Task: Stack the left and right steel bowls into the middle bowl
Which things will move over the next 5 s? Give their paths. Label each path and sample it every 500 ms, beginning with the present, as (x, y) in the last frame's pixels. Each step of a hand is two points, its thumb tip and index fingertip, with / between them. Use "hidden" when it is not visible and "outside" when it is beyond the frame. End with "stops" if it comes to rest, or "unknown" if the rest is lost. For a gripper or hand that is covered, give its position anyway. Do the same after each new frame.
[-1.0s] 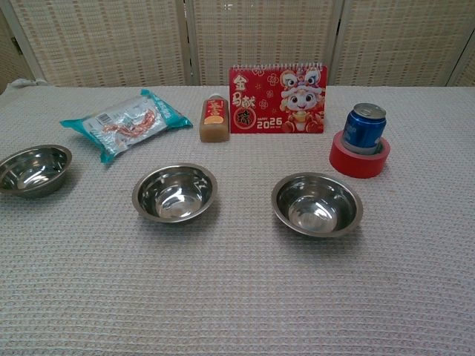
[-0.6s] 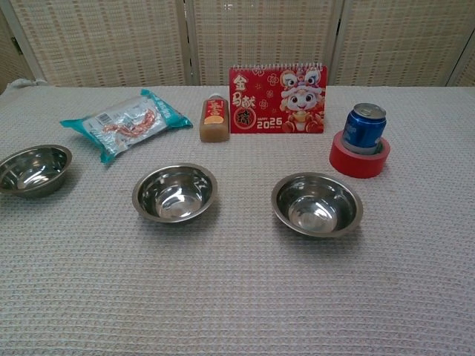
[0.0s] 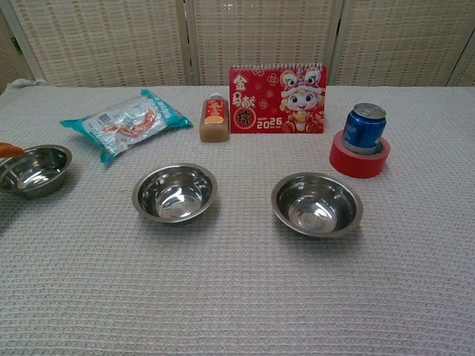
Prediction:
steel bowl: (33, 171) (33, 171) (41, 146) (110, 135) (167, 175) (174, 193) stops
steel bowl: (317, 205) (317, 205) (317, 205) (317, 205) (317, 205) (317, 205) (317, 205) (317, 205) (306, 171) (210, 156) (176, 184)
left hand: (0, 211)/(23, 152) (12, 197)/(17, 182) (20, 162)/(21, 157) (84, 149)/(87, 145) (140, 190)/(142, 185) (128, 205)/(165, 145) outside outside outside outside outside
right hand: outside outside outside outside outside outside (443, 220)/(387, 159) (355, 245)/(331, 219) (322, 208)/(321, 200) (231, 192)/(227, 183) (235, 197)/(196, 134)

